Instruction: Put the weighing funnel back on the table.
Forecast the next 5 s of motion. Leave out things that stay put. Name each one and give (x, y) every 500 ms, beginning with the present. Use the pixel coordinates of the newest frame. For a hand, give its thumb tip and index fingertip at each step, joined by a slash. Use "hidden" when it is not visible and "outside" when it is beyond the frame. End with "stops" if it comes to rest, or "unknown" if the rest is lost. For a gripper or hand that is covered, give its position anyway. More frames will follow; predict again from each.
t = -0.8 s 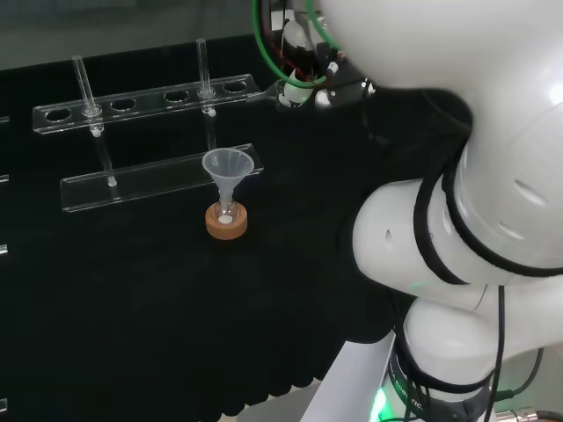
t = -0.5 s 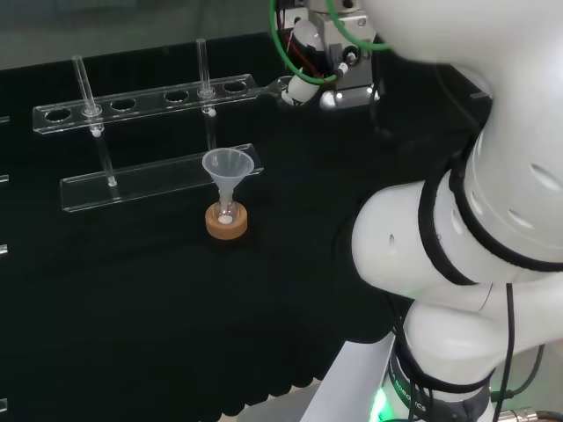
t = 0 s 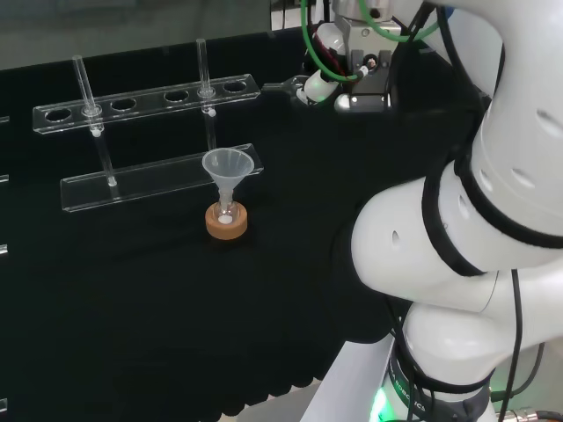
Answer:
glass weighing funnel: (291, 88) (303, 85) (311, 86) (314, 94) (316, 111) (312, 129) (307, 140) (304, 142) (303, 141) stops
robot hand: (303, 97)/(306, 77) (314, 93)/(316, 75) (321, 93)/(322, 76) (323, 98)/(323, 83) (326, 115)/(324, 100) (323, 131)/(319, 117) (317, 141)/(312, 127) (315, 144)/(310, 129) (313, 143)/(309, 128) stops

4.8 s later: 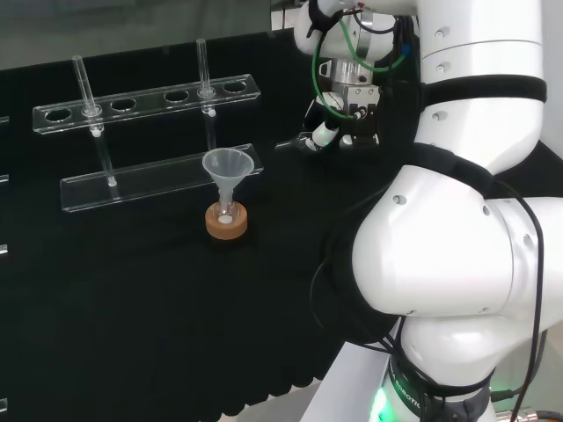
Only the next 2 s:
robot hand: (311, 145)/(305, 130) (311, 145)/(305, 130) (311, 145)/(304, 130) (311, 143)/(303, 127) (310, 136)/(303, 118)

